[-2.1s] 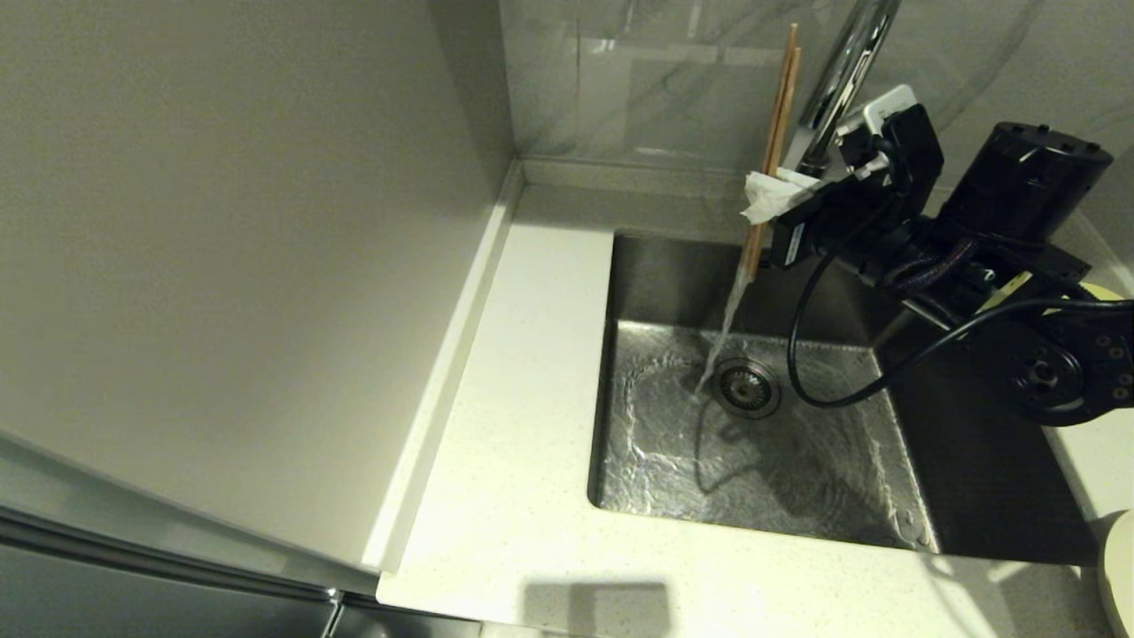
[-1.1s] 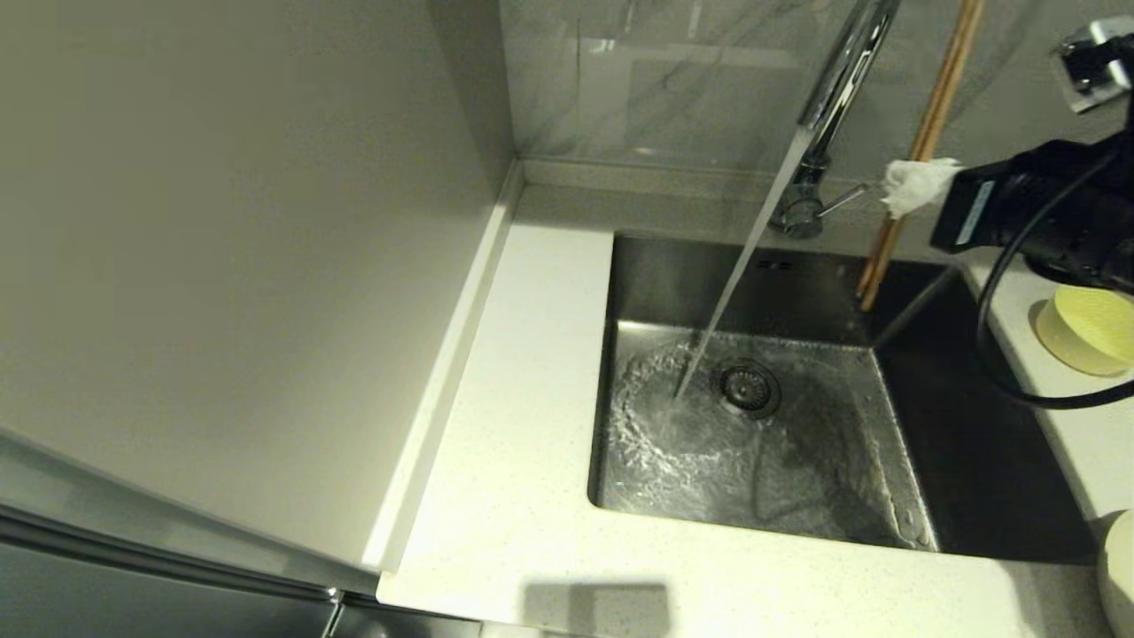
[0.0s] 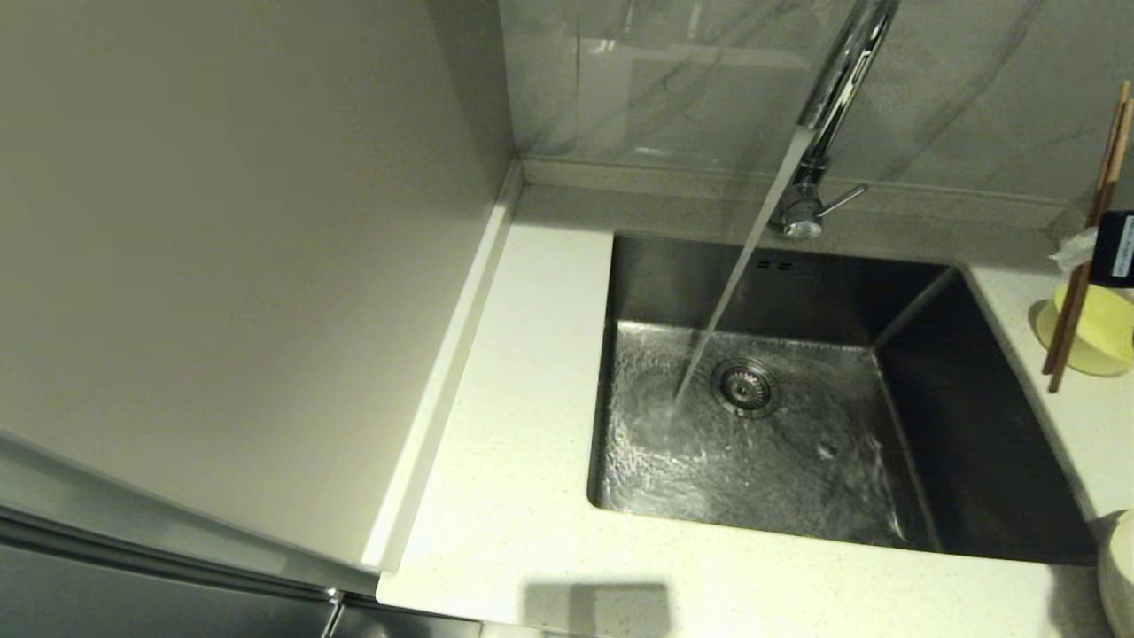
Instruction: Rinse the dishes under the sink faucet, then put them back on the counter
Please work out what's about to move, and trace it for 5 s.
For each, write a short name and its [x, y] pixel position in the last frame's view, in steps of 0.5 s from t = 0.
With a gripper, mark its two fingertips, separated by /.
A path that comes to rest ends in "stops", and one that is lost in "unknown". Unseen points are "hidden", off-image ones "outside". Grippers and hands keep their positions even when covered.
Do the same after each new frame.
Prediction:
wooden chopsticks: [1090, 239] [1130, 150] [1116, 222] [1112, 258] [1101, 272] [1093, 277] [1088, 281] stops
robot's right gripper: [1072, 244]/[1077, 245] outside [1130, 273]/outside outside [1125, 287]/[1130, 284] [1112, 291]/[1117, 289] [1097, 296]/[1121, 287] [1075, 301]/outside [1090, 279]/outside [1110, 312]/outside [1113, 452]/outside

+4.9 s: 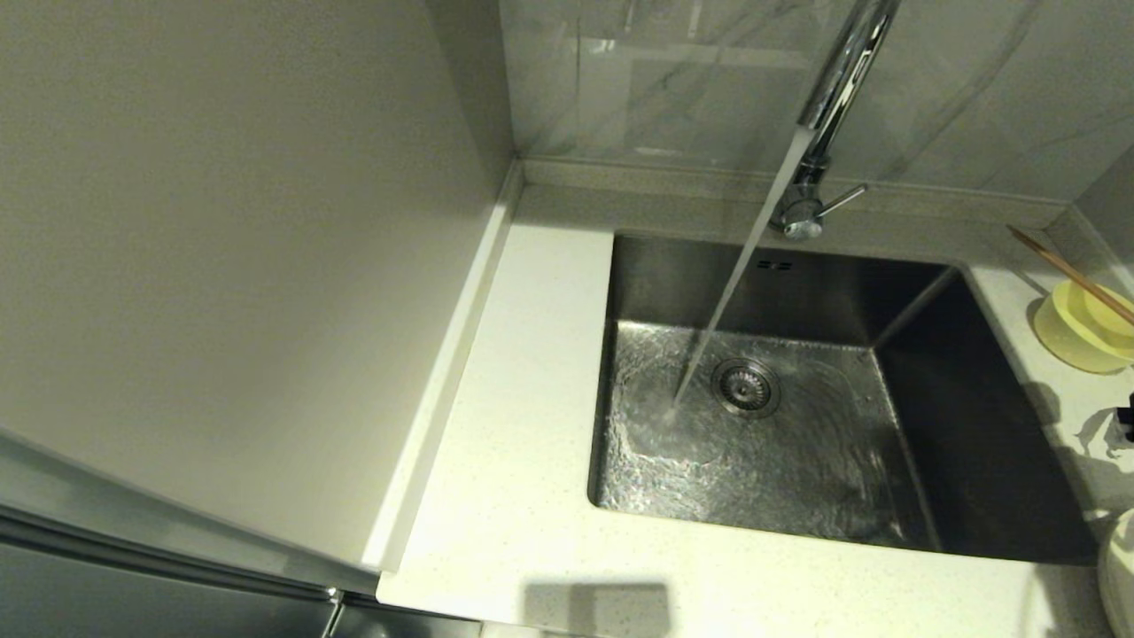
cream plate: [1127, 572] [1127, 572] [1127, 572] [1127, 572] [1124, 569] [1103, 544] [1062, 510] [892, 417] [803, 377] [769, 343] [752, 322]
robot's right gripper: [1120, 438]/outside [1091, 482]/outside [1084, 516]/outside [1103, 547]/outside outside [1104, 538]/[1109, 539] [980, 471]/[985, 471] [817, 411]/[820, 410] [748, 376]/[751, 375] [708, 333]/[711, 332] [697, 308]/[700, 307]

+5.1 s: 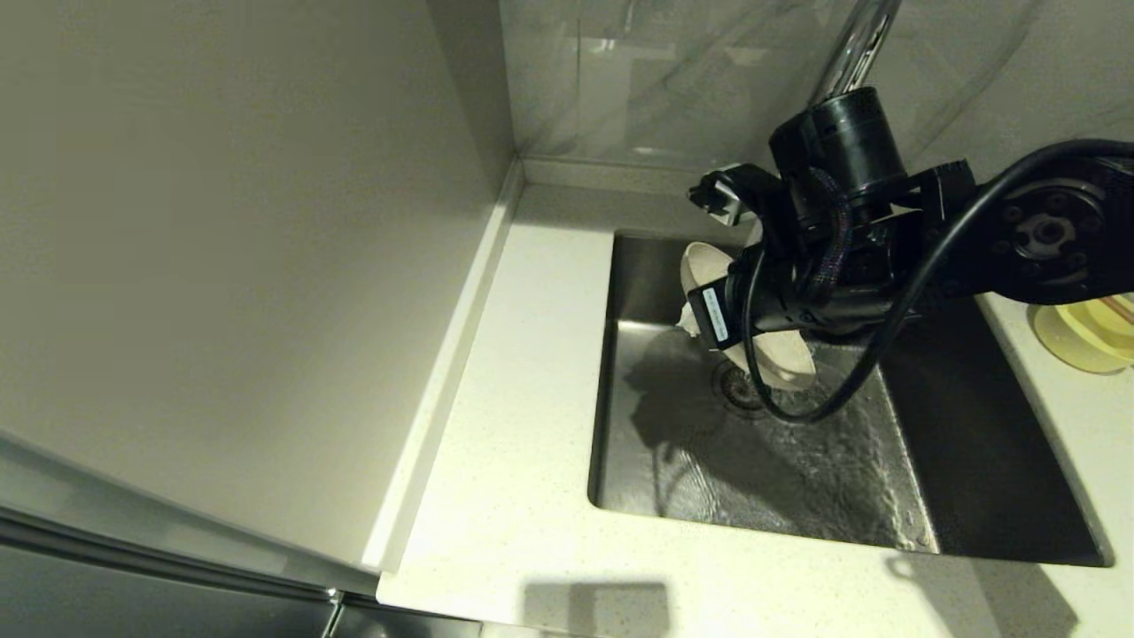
cream plate: [748, 317] [782, 322] [838, 318] [910, 297] [898, 289] [845, 257] [815, 243] [812, 236] [800, 243] [790, 248] [787, 248]
robot's right gripper: [694, 306]/[696, 305] [715, 300]/[717, 299] [805, 332]/[808, 331] [880, 219]/[883, 221] [888, 197]/[890, 200] [866, 147]/[866, 151] [843, 142]/[844, 145] [840, 132]/[841, 136] [827, 140]/[828, 144] [819, 147]/[819, 151] [814, 146]/[814, 150]

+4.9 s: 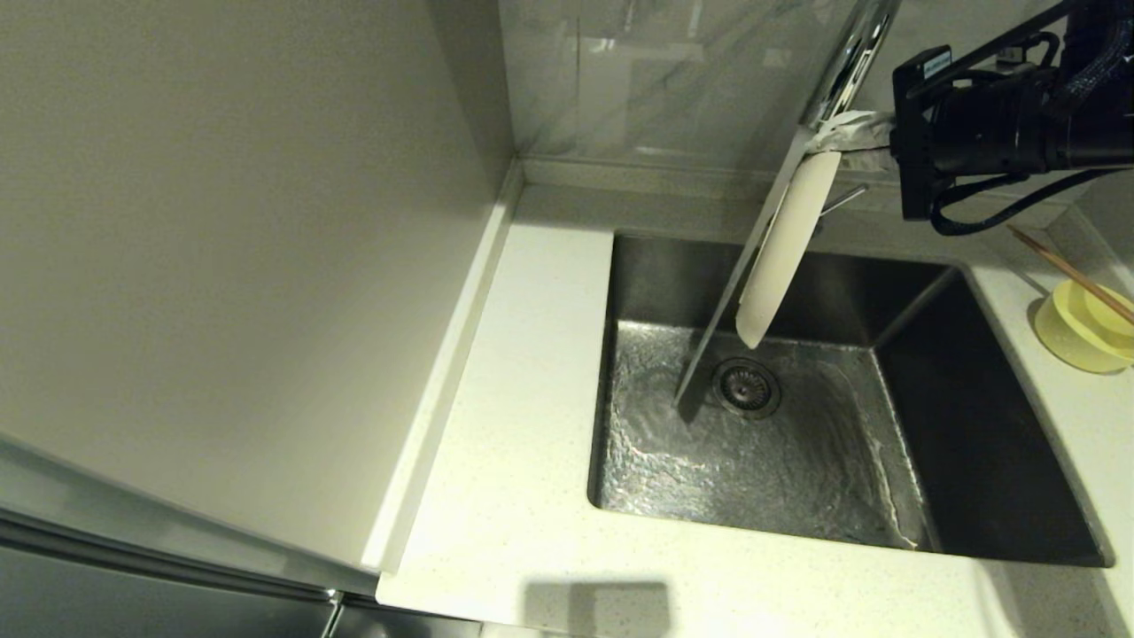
cream plate: [787, 248] [786, 248] [788, 251] [833, 267] [985, 273] [1029, 289] hidden hidden [1130, 452] [1128, 482] [1127, 500]
robot's right gripper: [814, 147]/[814, 150] [813, 146]/[814, 149] [811, 142]/[811, 146] [845, 174]/[846, 178] [989, 173]/[991, 176] [995, 239]/[997, 240] [1091, 327]/[1096, 327] outside [1113, 468]/[1117, 468] [1099, 464]/[1103, 465] [1095, 475]/[1100, 475]

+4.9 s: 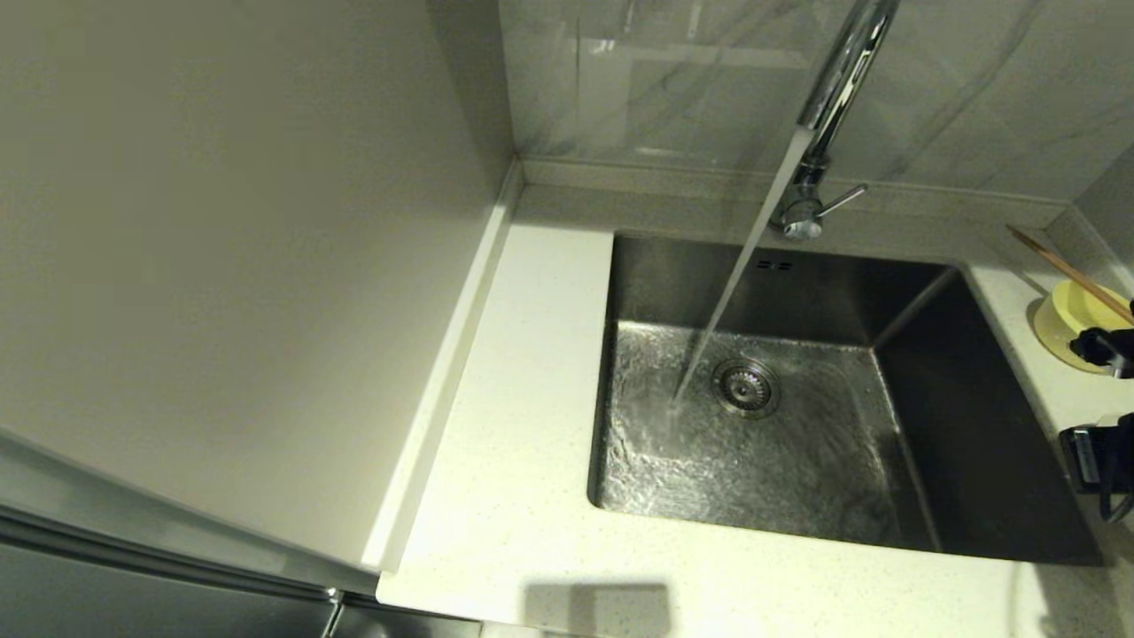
robot's right gripper: [1093, 473]/[1097, 473] [1080, 474]/[1122, 475] [1063, 450]/outside [1079, 397]/outside [1063, 320]/outside [1075, 275]/[1077, 274] [1045, 256]/[1047, 255] [989, 219]/[991, 220] [910, 217]/[912, 218] [888, 199]/[889, 201] [869, 198]/[871, 199]

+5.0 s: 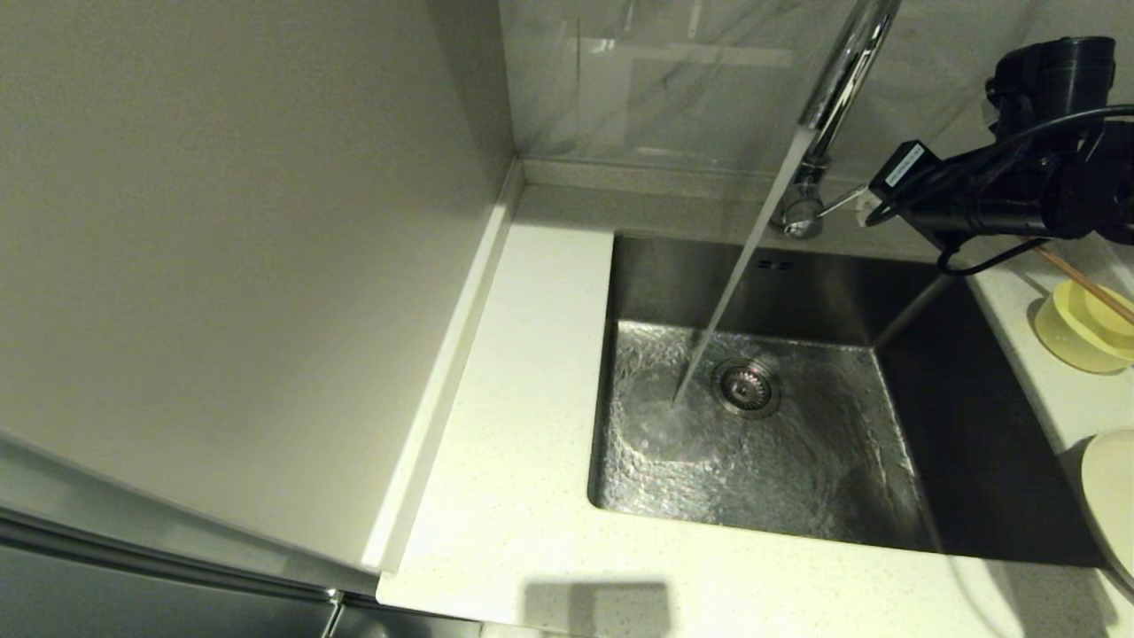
robot's right gripper: [869, 198]/[871, 199] [857, 197]/[859, 198] [850, 181]/[851, 182] [840, 176]/[841, 178] [857, 159]/[858, 160] [973, 180]/[975, 181] outside outside outside outside outside

